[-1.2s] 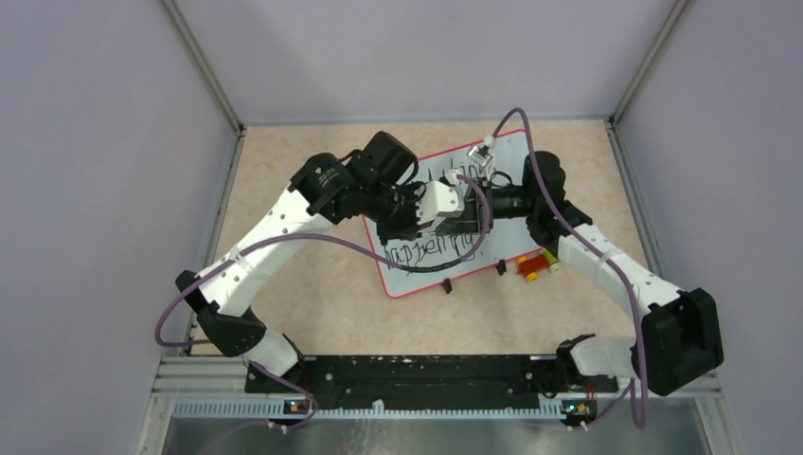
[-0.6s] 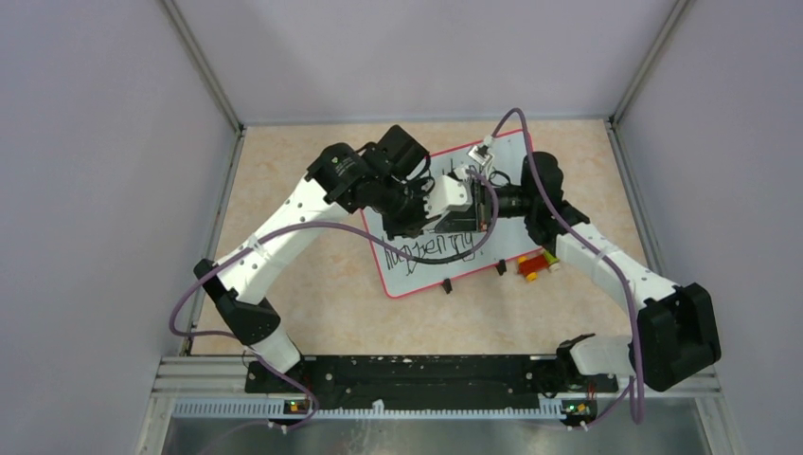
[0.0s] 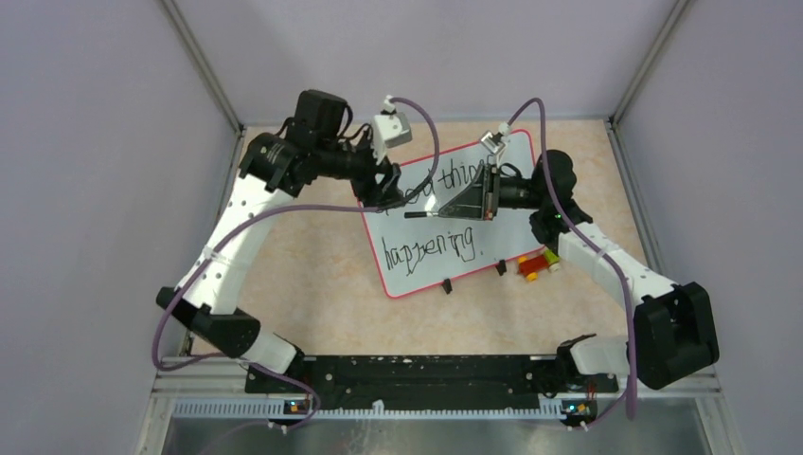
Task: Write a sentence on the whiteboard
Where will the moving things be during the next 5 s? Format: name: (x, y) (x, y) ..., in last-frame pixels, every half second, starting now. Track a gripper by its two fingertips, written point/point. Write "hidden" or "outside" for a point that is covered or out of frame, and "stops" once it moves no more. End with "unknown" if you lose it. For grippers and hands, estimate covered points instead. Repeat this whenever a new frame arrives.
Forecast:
black-capped whiteboard marker: (440, 214) (440, 218) (439, 221) (439, 222) (437, 224) (434, 224) (431, 226) (445, 220) (446, 229) (442, 245) (458, 223)
robot's left gripper: (396, 175)/(406, 202) (395, 201)/(402, 230) (410, 216)/(412, 229) (415, 230)/(415, 230) (415, 232)/(415, 232) (412, 234)/(412, 234) (410, 238)/(410, 238) (415, 231)/(415, 231) (406, 229)/(406, 229) (409, 241)/(409, 241) (412, 217)/(404, 256)
robot's right gripper: (439, 210)/(439, 210) (438, 214)/(438, 214) (434, 219)/(434, 218) (434, 220)/(434, 220) (433, 222)/(433, 222) (430, 222)/(430, 222) (426, 225)/(426, 225) (434, 217)/(435, 216) (449, 221)/(454, 209) (431, 261)/(433, 254) (437, 246)/(437, 244)

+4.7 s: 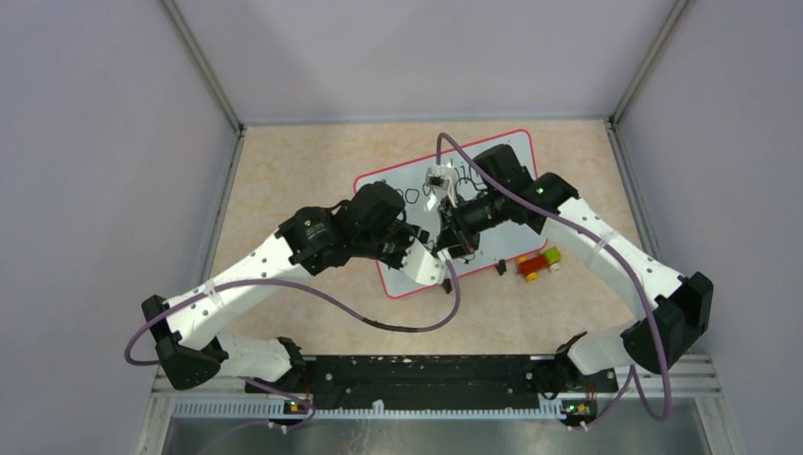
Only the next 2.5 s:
black-capped whiteboard marker: (440, 249) (473, 201) (548, 187) (573, 210) (575, 229) (577, 235)
robot's left gripper: (410, 233)/(406, 244) (410, 192)/(414, 235) (336, 149)/(364, 168) (303, 187)/(329, 191) (307, 192)/(332, 197) (306, 197)/(331, 200)
robot's right gripper: (431, 258)/(432, 257) (459, 215)/(460, 214) (552, 185)/(554, 184) (570, 220)/(572, 220) (569, 231)/(577, 230) (565, 229)/(581, 229)

